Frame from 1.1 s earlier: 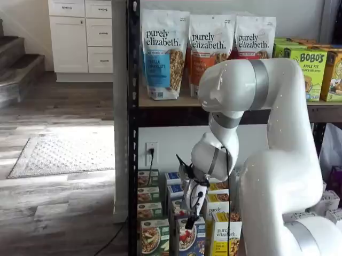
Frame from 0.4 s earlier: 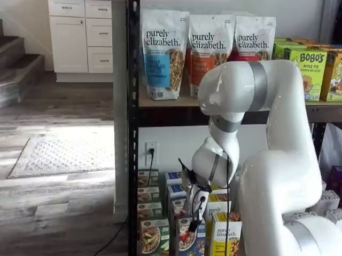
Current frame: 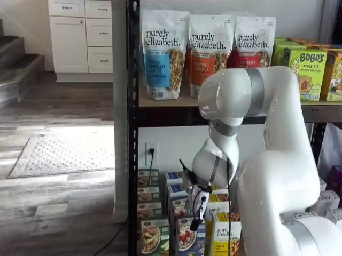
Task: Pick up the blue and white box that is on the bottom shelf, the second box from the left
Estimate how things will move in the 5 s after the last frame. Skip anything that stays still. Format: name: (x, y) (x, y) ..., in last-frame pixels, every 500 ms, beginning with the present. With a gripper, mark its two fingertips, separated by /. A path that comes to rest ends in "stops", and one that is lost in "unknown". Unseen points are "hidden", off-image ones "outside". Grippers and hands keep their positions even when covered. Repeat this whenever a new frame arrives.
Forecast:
robot gripper: (193, 231)/(194, 223) (195, 230)/(196, 222) (195, 229)/(196, 221) (195, 231)/(195, 223) (196, 233)/(195, 225) (195, 235)/(195, 227) (195, 237)/(194, 228) (195, 238)/(194, 229) stops

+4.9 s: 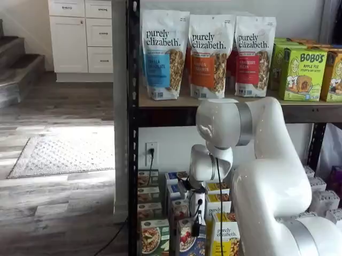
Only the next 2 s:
blue and white oatmeal box: (191, 239) (191, 240) (191, 241) (193, 243) (199, 248)
robot gripper: (196, 237)/(195, 231) (195, 237)/(195, 231) (195, 238)/(195, 233) (198, 239)/(198, 234) (203, 246)/(203, 239)

